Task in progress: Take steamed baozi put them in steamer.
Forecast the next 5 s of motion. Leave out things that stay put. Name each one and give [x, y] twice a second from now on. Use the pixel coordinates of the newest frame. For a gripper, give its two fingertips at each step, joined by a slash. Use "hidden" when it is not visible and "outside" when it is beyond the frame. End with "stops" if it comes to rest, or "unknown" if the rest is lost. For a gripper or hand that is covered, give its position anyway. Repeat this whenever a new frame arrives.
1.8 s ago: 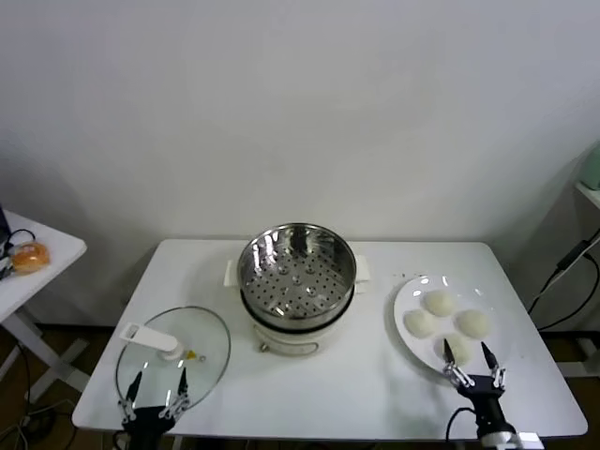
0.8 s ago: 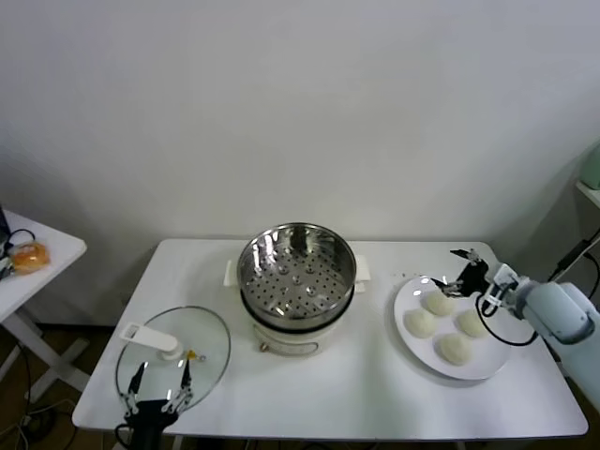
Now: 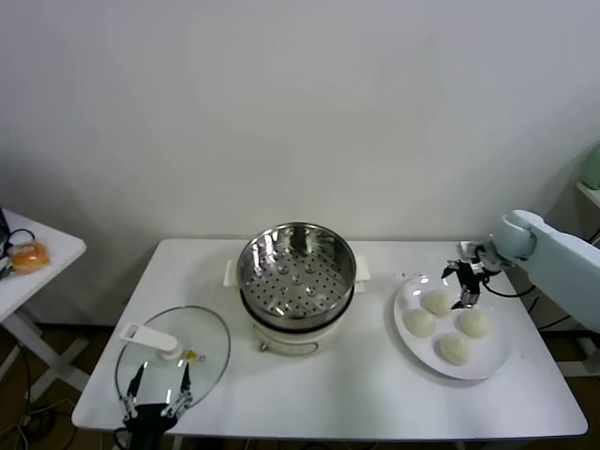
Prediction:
white steamed baozi: [438, 303] [438, 303] [437, 302] [435, 300] [422, 273] [368, 230] [319, 233] [302, 249] [296, 253] [291, 256] [291, 256]
robot's right gripper: [442, 280]/[452, 311] [439, 283]/[452, 312] [437, 288]/[449, 315] [433, 291]/[442, 313] [418, 261]/[430, 282] [345, 205]/[367, 222] [293, 235]/[320, 243] [288, 254]/[315, 257] [285, 250]/[310, 254] [281, 244]/[313, 251] [325, 220]/[358, 232]

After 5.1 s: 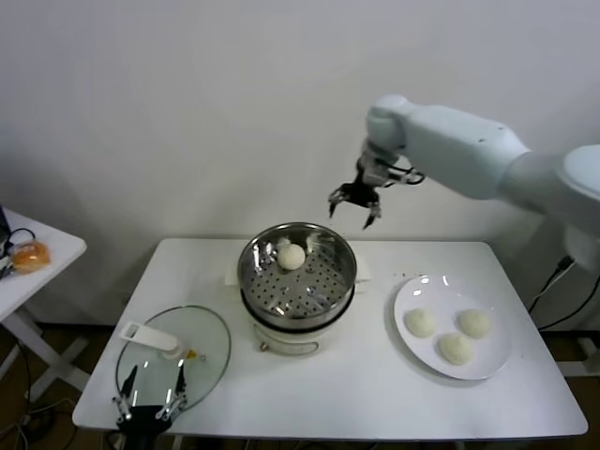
white steamed baozi: [419, 323] [419, 323] [419, 323] [419, 322] [418, 322] [417, 319] [416, 300] [382, 254] [315, 242] [274, 262] [266, 276]
robot's right gripper: [344, 217]/[377, 231] [419, 247]/[443, 276] [436, 294]/[446, 327] [425, 304]/[430, 336] [417, 306]/[421, 335] [415, 307]/[420, 331] [413, 289]/[421, 313] [381, 232]/[390, 257] [297, 228]/[306, 254] [264, 255]/[273, 279] [257, 268]/[266, 291]

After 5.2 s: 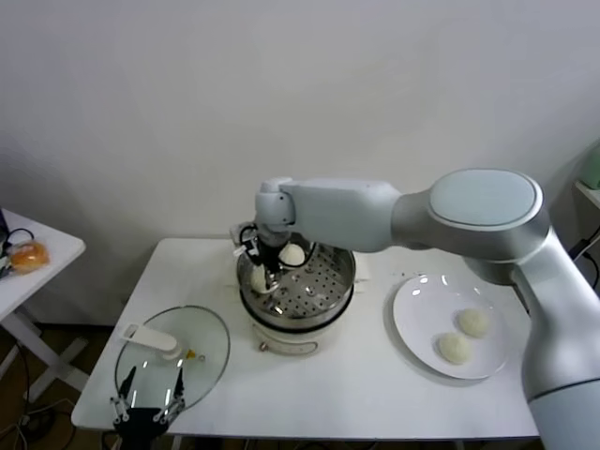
white steamed baozi: [455, 348] [455, 348] [455, 348] [455, 348] [455, 348] [449, 333] [441, 314] [412, 301] [352, 296] [301, 295] [293, 303]
robot's right gripper: [258, 268]/[267, 292] [279, 247]/[292, 277] [380, 249]/[398, 280] [438, 302]/[455, 337] [452, 325]/[466, 359] [448, 333]/[460, 365] [446, 328]/[456, 354] [406, 268]/[425, 292] [329, 264]/[358, 279] [284, 300]/[314, 303] [275, 307]/[308, 309]

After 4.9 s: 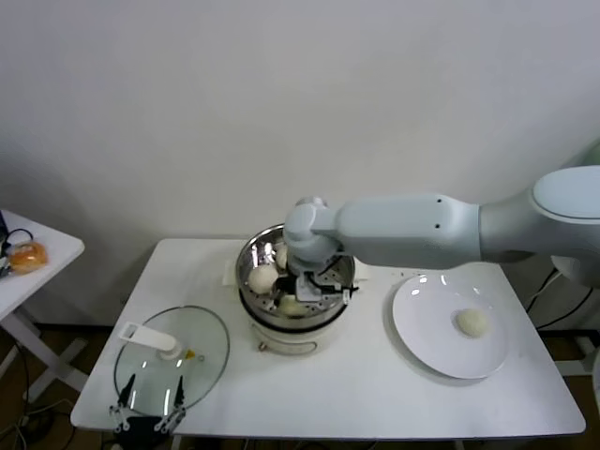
white steamed baozi: [472, 323] [472, 323] [472, 323] [472, 323] [472, 323] [471, 323] [469, 316] [440, 266] [379, 239] [332, 252] [328, 273]
robot's right gripper: [277, 308]/[307, 310] [286, 287]/[323, 292] [378, 254]/[408, 278] [442, 282]/[461, 313] [464, 304]/[479, 336] [466, 306]/[478, 335] [465, 306]/[473, 328] [438, 261]/[447, 283] [377, 223]/[386, 246] [331, 241]/[339, 264] [326, 263]/[334, 284]

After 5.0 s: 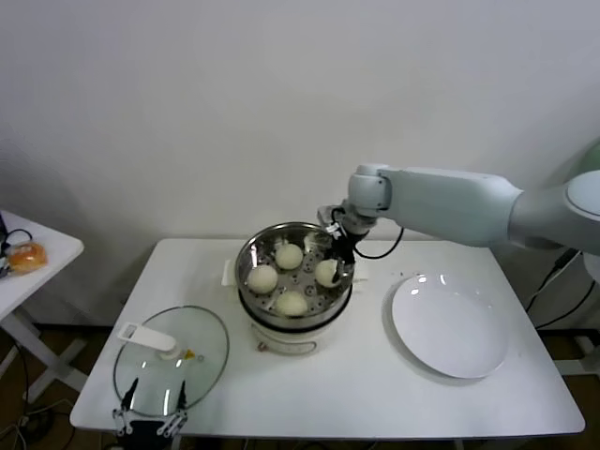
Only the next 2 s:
robot's left gripper: [135, 381]/[181, 382] [132, 380]/[178, 381] [129, 378]/[176, 379] [129, 374]/[176, 375] [130, 371]/[177, 370]
robot's right gripper: [326, 263]/[334, 284] [321, 253]/[332, 283] [321, 209]/[322, 243] [353, 184]/[332, 213] [404, 226]/[370, 242]

